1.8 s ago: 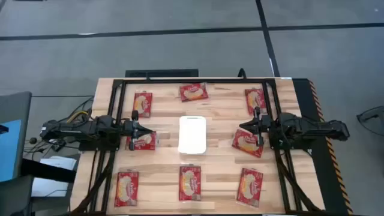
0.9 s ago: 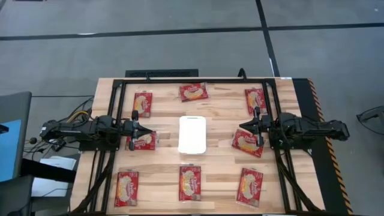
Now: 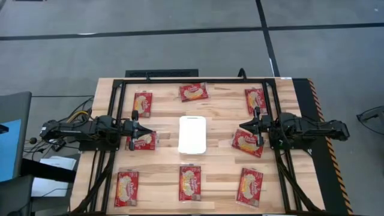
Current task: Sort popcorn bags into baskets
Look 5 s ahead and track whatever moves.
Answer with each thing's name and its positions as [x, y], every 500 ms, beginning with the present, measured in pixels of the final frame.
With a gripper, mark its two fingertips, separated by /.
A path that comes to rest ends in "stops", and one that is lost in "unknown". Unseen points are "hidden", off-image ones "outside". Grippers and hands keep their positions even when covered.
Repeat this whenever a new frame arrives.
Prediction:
red popcorn bag: [256, 101] [256, 101] [256, 101] [256, 101] [256, 101] [256, 101] [256, 101] [256, 101] [251, 97] [227, 93] [206, 91]
robot's left gripper: [152, 132]/[152, 132] [152, 129]/[152, 129] [151, 118]/[151, 118] [138, 99]/[142, 102] [141, 101]/[144, 104] [138, 95]/[142, 99] [130, 90]/[135, 92] [130, 90]/[135, 92] [137, 96]/[141, 98] [144, 99]/[147, 102] [154, 97]/[159, 104]
robot's right gripper: [239, 126]/[239, 125] [244, 115]/[244, 113] [240, 104]/[242, 102] [242, 98]/[246, 93] [243, 95]/[248, 91] [242, 90]/[247, 88] [249, 96]/[256, 96] [247, 105]/[255, 103] [248, 106]/[250, 105] [228, 99]/[228, 99] [208, 98]/[208, 98]

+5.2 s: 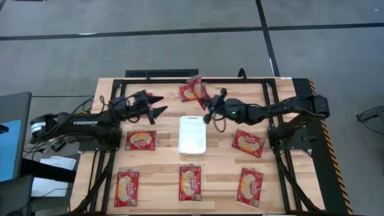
red popcorn bag: [198, 92] [184, 95] [185, 97] [186, 102] [184, 109] [183, 114] [183, 119] [189, 121] [197, 124] [198, 126] [199, 130]
robot's left gripper: [163, 97]/[167, 105] [176, 93]/[179, 102] [177, 92]/[179, 95] [179, 97]/[179, 97] [177, 106]/[177, 106] [176, 107]/[175, 107] [176, 110]/[176, 110] [175, 109]/[176, 111] stops
robot's right gripper: [200, 99]/[200, 99] [186, 104]/[186, 104] [185, 108]/[185, 108] [189, 106]/[191, 102] [208, 115]/[207, 104] [198, 116]/[194, 114] [191, 115]/[189, 114] [196, 116]/[196, 116] [203, 120]/[203, 120] [206, 126]/[206, 126] [208, 127]/[208, 127]

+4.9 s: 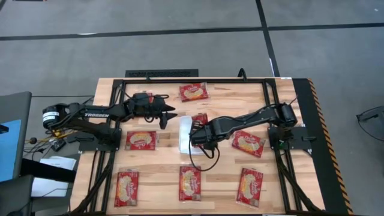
red popcorn bag: [199, 129] [200, 138] [200, 136] [201, 135] [202, 135] hidden hidden [203, 134] stops
robot's right gripper: [208, 128]/[208, 128] [205, 134]/[205, 134] [203, 129]/[203, 129] [202, 130]/[202, 130] [205, 131]/[205, 131] [206, 131]/[206, 131] [208, 131]/[206, 130] [210, 128]/[207, 127] [203, 90]/[203, 88] [204, 89]/[206, 87] [206, 97]/[208, 94]

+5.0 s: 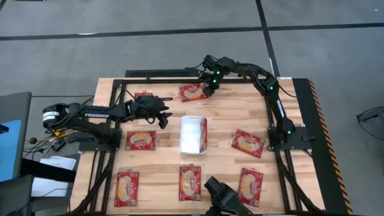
red popcorn bag: [194, 92] [195, 94] [208, 99] [206, 100] [206, 101] [209, 93] [198, 90] [185, 93] [181, 100] [181, 109] [178, 122]
robot's left gripper: [170, 108]/[173, 113] [169, 105]/[172, 110] [168, 108]/[171, 113] [168, 109]/[171, 113] [168, 110]/[171, 115] [168, 110]/[171, 114] [173, 101]/[176, 106] [178, 102]/[181, 109] [179, 101]/[181, 107] [181, 114]/[181, 115] [175, 126]/[175, 126]
robot's right gripper: [206, 97]/[208, 94] [208, 96]/[208, 96] [220, 105]/[221, 104] [207, 92]/[210, 87] [211, 99]/[212, 95] [215, 93]/[215, 93] [207, 85]/[207, 84] [195, 94]/[195, 93] [191, 101]/[191, 101] [197, 113]/[196, 107] [201, 123]/[196, 118]

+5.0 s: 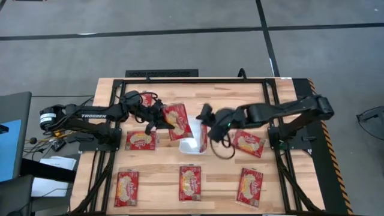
red popcorn bag: [178, 122] [176, 125] [177, 125] [176, 126] [176, 126] [175, 127] [175, 127] [176, 126] [184, 124] [192, 124] [197, 128]
robot's left gripper: [175, 126]/[175, 126] [173, 130]/[173, 130] [173, 129]/[173, 129] [173, 130]/[172, 130] [172, 130]/[172, 131] [171, 131]/[171, 132] [172, 130]/[172, 130] [172, 130]/[172, 130] [175, 124]/[174, 126] [172, 114]/[173, 118] [173, 115]/[174, 120]
robot's right gripper: [201, 123]/[196, 118] [192, 119]/[189, 119] [191, 124]/[187, 124] [187, 125]/[183, 126] [184, 125]/[182, 126] [189, 122]/[184, 123] [185, 125]/[180, 127] [183, 124]/[181, 124] [186, 122]/[185, 122] [197, 122]/[197, 122] [200, 127]/[199, 127]

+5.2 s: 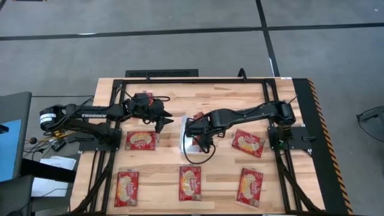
robot's right gripper: [201, 129]/[201, 128] [200, 130]/[200, 130] [201, 133]/[201, 133] [200, 137]/[200, 137] [202, 136]/[200, 135] [201, 136]/[199, 136] [202, 137]/[200, 136] [202, 137]/[200, 136] [203, 136]/[197, 134] [205, 133]/[199, 131] [188, 130]/[185, 127]

